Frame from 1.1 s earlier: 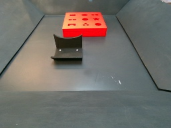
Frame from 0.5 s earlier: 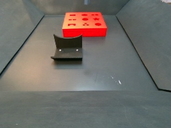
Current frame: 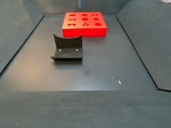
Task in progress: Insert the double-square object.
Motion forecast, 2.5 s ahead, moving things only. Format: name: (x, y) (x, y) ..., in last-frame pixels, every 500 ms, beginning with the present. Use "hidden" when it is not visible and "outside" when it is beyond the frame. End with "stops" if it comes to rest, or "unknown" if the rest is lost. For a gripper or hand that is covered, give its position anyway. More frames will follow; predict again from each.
blue-gray double-square peg: (81, 3) (77, 4) (77, 5) (78, 6) (76, 7) (73, 9)

